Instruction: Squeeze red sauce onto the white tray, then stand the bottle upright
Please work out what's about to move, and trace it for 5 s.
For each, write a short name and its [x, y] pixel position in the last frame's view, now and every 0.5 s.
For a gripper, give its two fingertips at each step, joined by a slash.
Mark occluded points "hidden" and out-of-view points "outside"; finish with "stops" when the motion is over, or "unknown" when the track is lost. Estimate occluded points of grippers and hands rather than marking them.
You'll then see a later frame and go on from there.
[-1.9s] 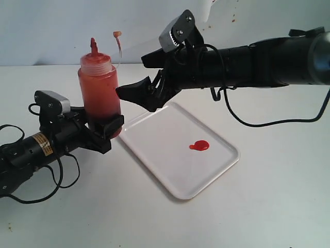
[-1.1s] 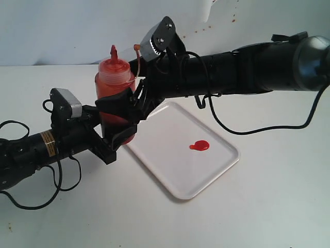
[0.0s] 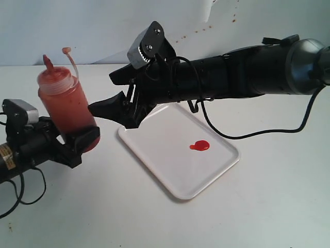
red sauce squeeze bottle: [68, 107] [67, 136] [65, 165] [76, 175] [87, 174] [90, 174] [89, 176] [88, 179] [89, 183] [89, 185] [89, 185]
robot's left gripper: [81, 118]/[100, 128] [65, 155]/[86, 173] [69, 181]/[89, 204] [88, 174]/[103, 196] [99, 179]/[110, 203] [104, 179]/[113, 204] [104, 181]/[113, 206] [102, 187]/[112, 218] [102, 192]/[109, 226] [96, 188]/[105, 232] [73, 187]/[86, 230]
robot's right gripper: [93, 108]/[112, 79] [125, 83]/[142, 58] [160, 52]/[160, 52] stops

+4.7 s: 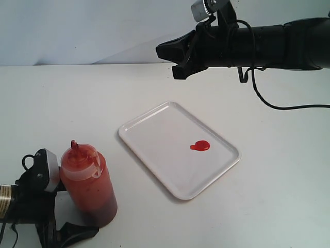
robot's left gripper: [86, 187]/[96, 231] [66, 188]/[80, 230] [30, 145]/[63, 177] outside/[26, 105] outside outside outside outside stops
robot's right gripper: [159, 52]/[159, 52] [159, 52]/[159, 52] [164, 52]/[164, 52] [169, 51]/[169, 51] [173, 51]/[173, 51] stops

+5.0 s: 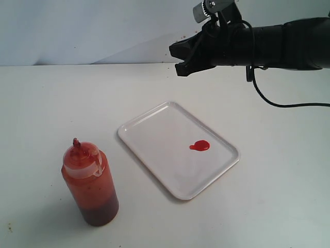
robot's right gripper: [173, 51]/[173, 51] [173, 51]/[173, 51] [173, 51]/[173, 51] [173, 51]/[173, 51] [173, 51]/[173, 51] [173, 51]/[173, 51] [173, 51]/[173, 51] [173, 51]/[173, 51] [173, 51]/[173, 51] outside outside

